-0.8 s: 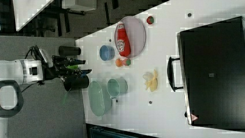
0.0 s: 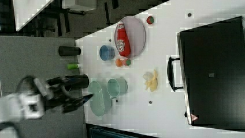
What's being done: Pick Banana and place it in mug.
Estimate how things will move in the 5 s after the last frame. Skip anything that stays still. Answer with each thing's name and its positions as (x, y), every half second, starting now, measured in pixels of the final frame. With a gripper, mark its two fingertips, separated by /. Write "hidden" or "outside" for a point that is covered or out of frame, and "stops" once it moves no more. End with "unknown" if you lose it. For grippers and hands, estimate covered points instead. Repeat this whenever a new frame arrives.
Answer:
peeled yellow toy banana: (151, 81) (151, 81) (151, 81) (151, 79) (150, 75) (122, 72) (83, 71) (79, 81) (96, 84) (110, 86) (117, 87)
black robot gripper: (73, 79)/(94, 95) (113, 78)/(127, 88) (137, 78)/(148, 84) (144, 78)/(152, 82) (146, 78)/(151, 80) (120, 77)/(125, 80) (81, 77)/(86, 81) (77, 85)/(81, 89) (95, 86)/(99, 90) (103, 85)/(109, 91) (100, 83)/(108, 93)

